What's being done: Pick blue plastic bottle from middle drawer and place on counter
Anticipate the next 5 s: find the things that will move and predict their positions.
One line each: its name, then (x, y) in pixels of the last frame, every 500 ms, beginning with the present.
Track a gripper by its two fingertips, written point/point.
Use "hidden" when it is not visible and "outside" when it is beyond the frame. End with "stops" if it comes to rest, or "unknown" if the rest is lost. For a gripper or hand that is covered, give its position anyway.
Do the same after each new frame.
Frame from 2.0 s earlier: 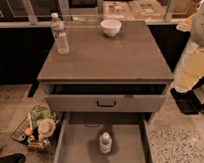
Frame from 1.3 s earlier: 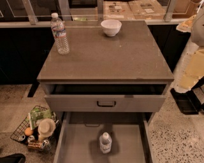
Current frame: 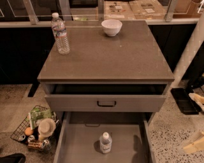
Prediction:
robot gripper: (190, 95)/(178, 150) (184, 99)/(173, 155) (175, 106)/(164, 157) (164, 113)/(153, 160) (153, 121)/(142, 162) (140, 124)/(131, 162) (134, 125)/(126, 162) (125, 122)/(118, 160) (119, 122)/(113, 158) (114, 123)/(110, 158) (110, 124)/(106, 160)

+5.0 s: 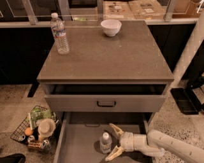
blue plastic bottle with white label: (106, 143) (106, 143) (105, 143) (105, 144) (105, 144) (104, 143) (103, 140) (103, 132) (102, 122) (100, 112) (97, 105)
robot gripper: (110, 124)/(106, 160) (104, 129)/(101, 154) (102, 132)/(99, 151) (101, 134)/(99, 149) (101, 134)/(98, 149) (100, 133)/(97, 147) (98, 130)/(95, 145) (98, 121)/(94, 138) (97, 110)/(92, 128) (95, 99)/(89, 118) (91, 92)/(85, 112)

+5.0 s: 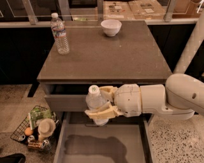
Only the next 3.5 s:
blue plastic bottle with white label: (97, 105) (104, 89) (121, 61) (139, 39) (149, 29) (154, 33) (156, 41) (155, 44)
robot gripper: (91, 92)/(85, 112) (98, 75)/(91, 94) (115, 48)/(108, 63) (133, 26)/(126, 38) (145, 17)/(138, 26) (151, 23)/(145, 31) (153, 32)/(148, 38) (152, 35)/(147, 41)

